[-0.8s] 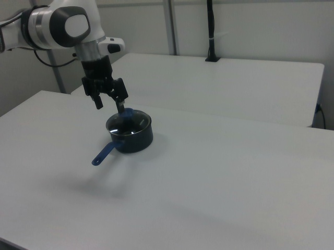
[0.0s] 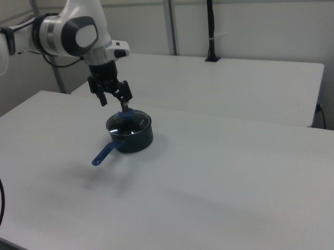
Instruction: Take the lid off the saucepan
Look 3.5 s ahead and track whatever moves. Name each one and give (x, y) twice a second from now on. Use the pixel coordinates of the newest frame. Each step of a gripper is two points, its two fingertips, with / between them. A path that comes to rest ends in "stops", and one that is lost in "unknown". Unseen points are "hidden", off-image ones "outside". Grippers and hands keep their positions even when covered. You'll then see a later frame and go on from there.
glass lid with blue knob: (129, 122) (129, 122) (129, 122) (141, 123) (154, 124) (156, 138) (149, 165) (147, 172)
gripper: (126, 111)/(107, 106) (133, 112)/(116, 105) (133, 115)/(117, 108) (133, 117)/(123, 113) (149, 111)/(138, 107) (167, 136)/(154, 133) (154, 164)/(140, 162) (157, 155)/(135, 152)

